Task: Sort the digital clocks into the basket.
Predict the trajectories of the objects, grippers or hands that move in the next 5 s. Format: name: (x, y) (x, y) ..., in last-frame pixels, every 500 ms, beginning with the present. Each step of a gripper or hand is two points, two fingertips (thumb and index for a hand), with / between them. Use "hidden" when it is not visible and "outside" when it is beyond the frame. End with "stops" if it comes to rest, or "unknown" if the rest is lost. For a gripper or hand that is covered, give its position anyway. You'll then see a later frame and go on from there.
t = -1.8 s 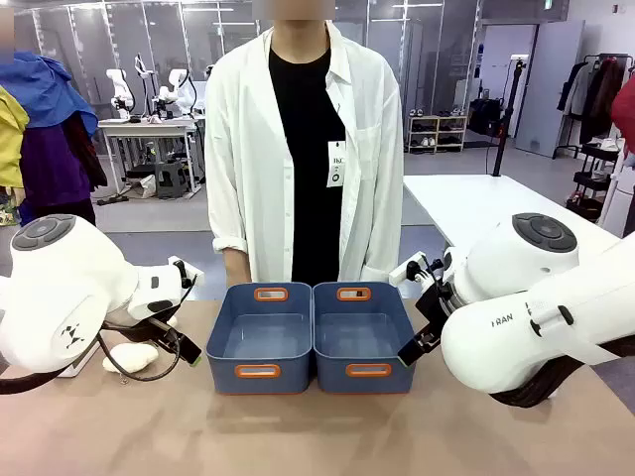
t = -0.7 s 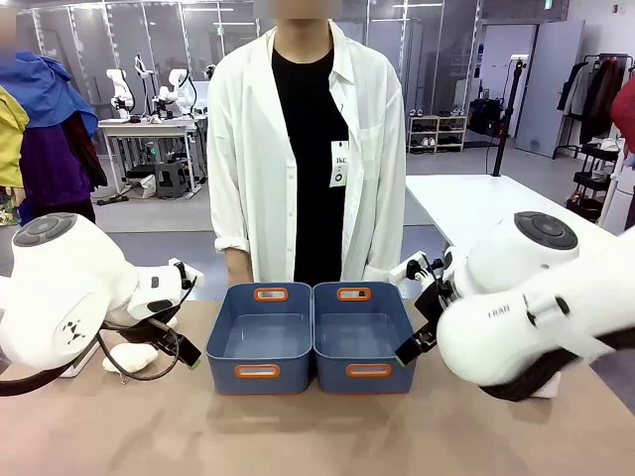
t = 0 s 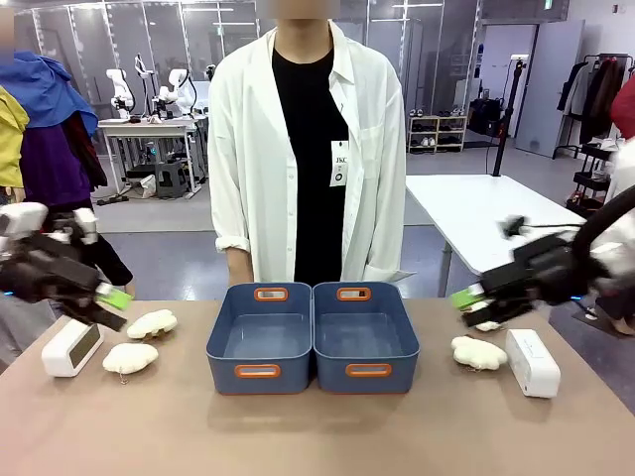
white cloud plush toy: (486, 316) (486, 316) (486, 316) (486, 317) (474, 306) (382, 301) (352, 333) (352, 341) stops
hand on the left: (251, 295)/(244, 306) (253, 295)/(246, 306) (254, 295)/(247, 306) (259, 292)/(252, 305) (257, 289)/(250, 302) (256, 286)/(250, 300) (267, 285)/(262, 298) (282, 285)/(274, 299) (281, 285)/(273, 299) (277, 285)/(270, 299) (273, 285)/(267, 298)
hand on the right: outside outside (377, 296)/(382, 308) (436, 300)/(458, 308) (457, 301)/(486, 312) (379, 293)/(399, 313) (346, 321)/(366, 335) (348, 267)/(347, 278) (360, 266)/(357, 278) (374, 284)/(375, 297) (388, 302)/(393, 315)
robot's left gripper: (132, 311)/(127, 327) outside outside outside outside outside (7, 228)/outside (72, 282)/(35, 286) (83, 328)/(43, 325) (95, 346)/(54, 348) (77, 359)/(73, 359)
robot's right gripper: (460, 325)/(449, 308) (613, 320)/(628, 278) outside outside stops

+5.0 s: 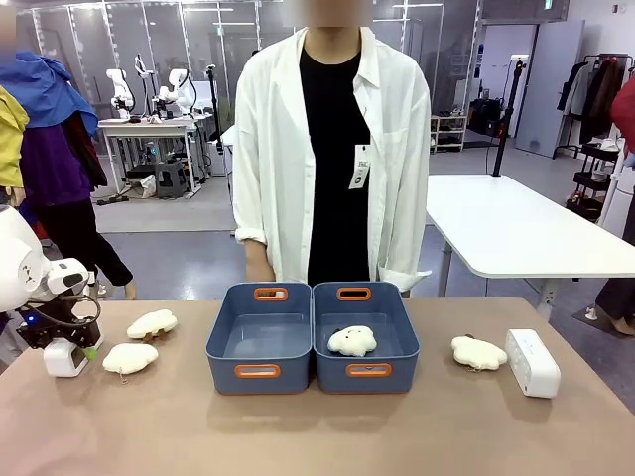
white digital clock: (73, 346) (57, 333) (47, 325) hidden hidden hidden (2, 305) (128, 304) (217, 304) (246, 314) (260, 331)
white cloud plush toy: (152, 324) (152, 324) (154, 324) (197, 294) (310, 300) (367, 319) stops
hand on the left: (273, 285)/(267, 298) (215, 307)/(189, 318) (179, 319)/(146, 334) (214, 283)/(189, 312) (320, 286)/(312, 312) (369, 287)/(373, 310) (319, 254)/(319, 267) (292, 274)/(287, 287) (285, 284)/(278, 298) (292, 282)/(285, 297) (279, 282)/(272, 297)
hand on the right: (388, 302)/(393, 315) (367, 298)/(373, 311) (357, 294)/(363, 307) (362, 293)/(368, 306) (371, 292)/(377, 305) (383, 291)/(390, 302) (398, 292)/(405, 299) (397, 292)/(404, 299) (395, 292)/(402, 300) (387, 294)/(394, 304) (374, 298)/(380, 310)
robot's left gripper: (77, 359)/(73, 359) (81, 355)/(59, 355) outside outside outside outside outside (73, 319)/(53, 328) (246, 303)/(221, 309) (264, 320)/(242, 322) (277, 328)/(239, 330)

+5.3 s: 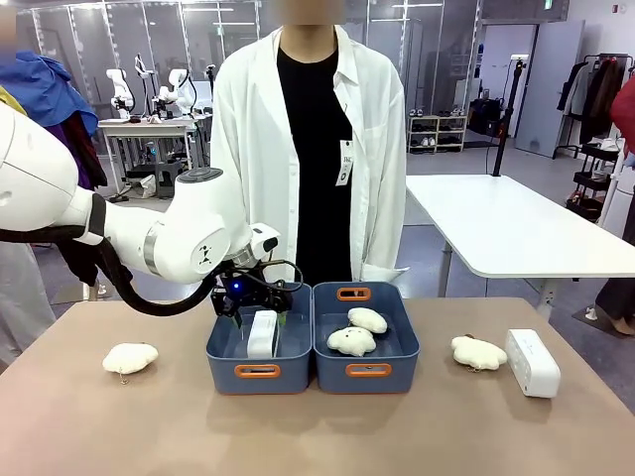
white cloud plush toy: (478, 353) (478, 353) (478, 353) (478, 353) (478, 354) (459, 337) (378, 295) (352, 341) (351, 341) (348, 361) (348, 361)
hand on the left: outside outside outside (261, 285)/(253, 298) (263, 285)/(256, 298) (266, 285)/(260, 298) (266, 285)/(259, 298) (261, 280)/(254, 295) (272, 281)/(265, 296) (293, 283)/(285, 297) (285, 279)/(277, 295)
hand on the right: (365, 297)/(371, 309) (369, 297)/(375, 309) (375, 295)/(381, 306) (436, 283)/(446, 298) (446, 343)/(468, 360) (438, 328)/(457, 353) (365, 288)/(377, 308) (325, 318)/(333, 340) (346, 281)/(350, 300) (399, 290)/(405, 298) (397, 295)/(403, 303)
robot's left gripper: (281, 322)/(242, 324) (282, 319)/(242, 321) (281, 320)/(241, 322) (273, 277)/(235, 292) (103, 220)/(96, 265) outside stops
robot's right gripper: outside outside outside outside outside outside outside (623, 335)/(600, 306) (604, 327)/(569, 310) (566, 344)/(522, 335) (561, 365)/(516, 359)

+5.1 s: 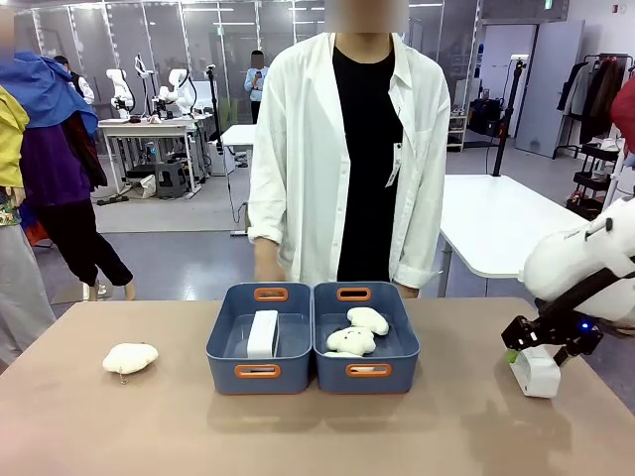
white digital clock: (533, 363) (533, 363) (529, 365) (514, 316) (500, 267) hidden hidden (416, 277) (309, 289) (294, 290) (296, 288)
white cloud plush toy: (130, 358) (130, 358) (134, 357) (253, 343) (372, 329) (381, 328) (389, 329) stops
hand on the left: (284, 278)/(276, 295) (188, 315)/(150, 325) (161, 342)/(136, 351) (270, 332)/(256, 344) (376, 308)/(369, 322) (347, 260)/(343, 271) (292, 270)/(288, 282) (277, 284)/(271, 298) (276, 285)/(268, 299) (256, 286)/(248, 299) (245, 288)/(236, 301)
hand on the right: (397, 296)/(403, 304) (396, 292)/(402, 300) (377, 291)/(384, 302) (374, 291)/(381, 303) (378, 291)/(385, 303) (394, 290)/(401, 298) (399, 292)/(405, 301) (400, 295)/(406, 302) (401, 295)/(407, 302) outside outside
robot's right gripper: (557, 365)/(512, 360) (526, 372)/(516, 371) (521, 367)/(520, 367) (504, 328)/(483, 323) (527, 276)/(510, 265) outside (586, 276)/(578, 257) (397, 285)/(382, 277) (292, 297)/(273, 292) (290, 298)/(270, 293) (299, 294)/(278, 289)

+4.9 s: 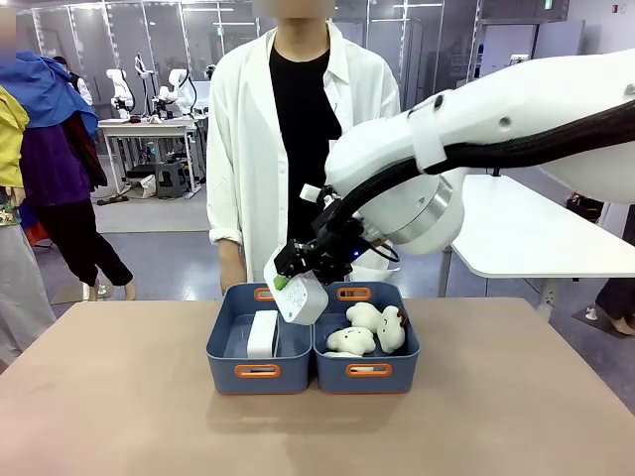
white digital clock: (296, 286) (298, 296) (295, 306) (288, 318) (286, 333) (285, 342) stops
hand on the left: (245, 288)/(236, 301) (244, 288)/(235, 301) (251, 288)/(243, 301) (264, 288)/(255, 301) (264, 288)/(257, 301) (261, 288)/(254, 302) (259, 289)/(252, 302) (267, 290)/(260, 302) (278, 291)/(271, 302) (280, 289)/(273, 301) (271, 288)/(265, 300)
robot's right gripper: (296, 292)/(275, 287) (313, 306)/(290, 302) (293, 306)/(271, 300) (297, 317)/(260, 307) (296, 310)/(256, 299) (296, 306)/(256, 294) (297, 307)/(256, 296) (297, 307)/(256, 296) (296, 279)/(254, 259) (377, 240)/(357, 189) (498, 252)/(501, 194)

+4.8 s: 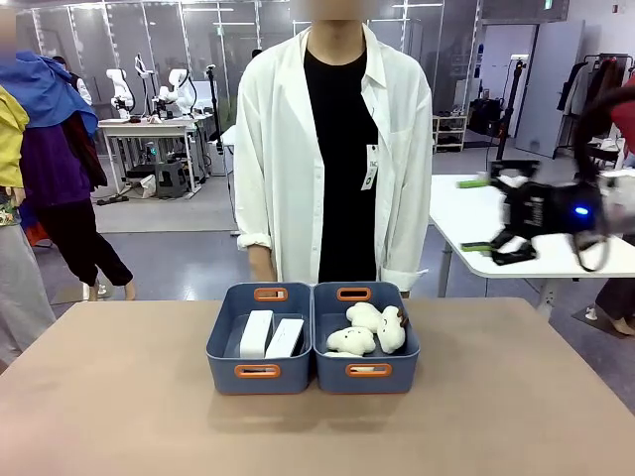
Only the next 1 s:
hand on the left: (276, 288)/(270, 300) (264, 288)/(258, 300) (253, 288)/(247, 301)
robot's right gripper: (459, 245)/(457, 188) (532, 263)/(534, 206) (532, 263)/(533, 207)

